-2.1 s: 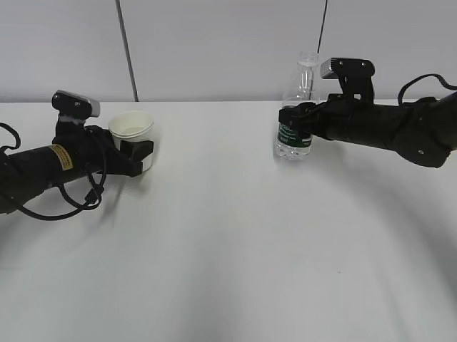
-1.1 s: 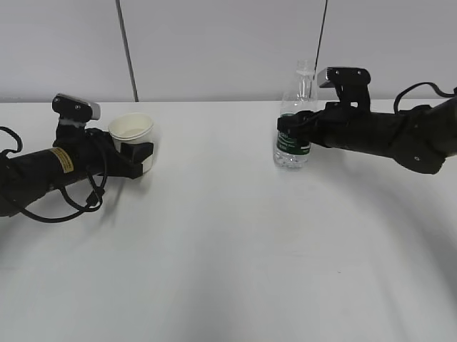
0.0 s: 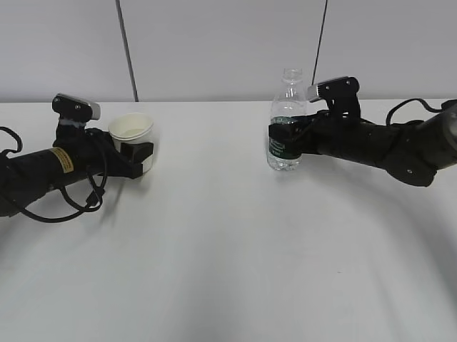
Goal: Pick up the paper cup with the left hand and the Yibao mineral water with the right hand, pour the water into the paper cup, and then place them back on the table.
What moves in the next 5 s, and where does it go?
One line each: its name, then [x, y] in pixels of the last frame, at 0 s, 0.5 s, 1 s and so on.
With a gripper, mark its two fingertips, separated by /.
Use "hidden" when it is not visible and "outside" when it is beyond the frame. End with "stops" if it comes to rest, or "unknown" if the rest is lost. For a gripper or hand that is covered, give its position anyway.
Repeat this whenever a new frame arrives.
robot's left gripper: [132, 141]/[149, 148] [132, 141]/[149, 148] [132, 141]/[149, 148] [132, 140]/[149, 147] [128, 137]/[150, 145] [124, 132]/[150, 141] [123, 122]/[149, 130] [124, 122]/[149, 131] [120, 111]/[146, 120] [114, 98]/[142, 107] [96, 79]/[126, 86]
robot's right gripper: [274, 130]/[292, 124] [273, 131]/[292, 124] [271, 132]/[293, 123] [270, 131]/[294, 122] [270, 131]/[294, 122] [270, 132]/[293, 122] [269, 133]/[293, 123] [269, 129]/[295, 118] [274, 99]/[303, 88] [280, 69]/[310, 60] [292, 32]/[322, 24]

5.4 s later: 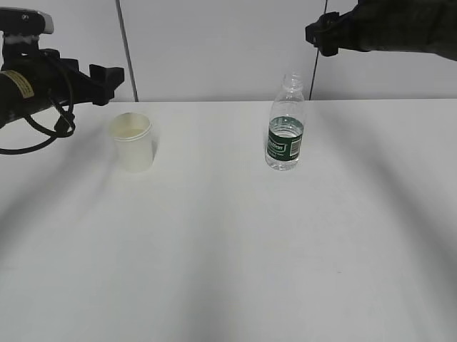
robot's left gripper: [87, 67]/[118, 73] [65, 63]/[97, 66] [35, 60]/[70, 60] [22, 74]/[58, 73] [21, 88]/[57, 87] [24, 106]/[60, 105] [17, 122]/[54, 120] [17, 126]/[53, 124] [16, 123]/[53, 121] outside/[29, 113] outside
robot's right gripper: [313, 34]/[344, 25] [346, 22]/[382, 13] [351, 18]/[388, 9] [368, 19]/[406, 8] [394, 32]/[435, 21] [405, 83]/[447, 75] [404, 116]/[447, 111] [400, 131]/[446, 128] [390, 118]/[435, 118] [410, 110]/outside outside

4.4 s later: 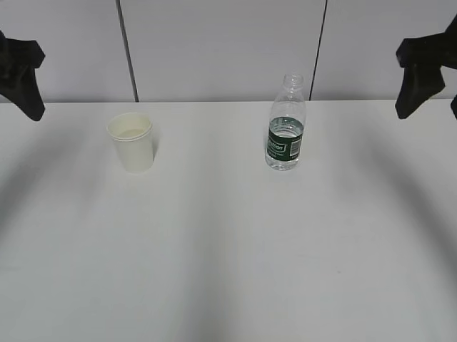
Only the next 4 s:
robot's left gripper: outside/[32, 110] outside outside outside stops
robot's right gripper: [406, 109]/[453, 110] outside outside outside stops

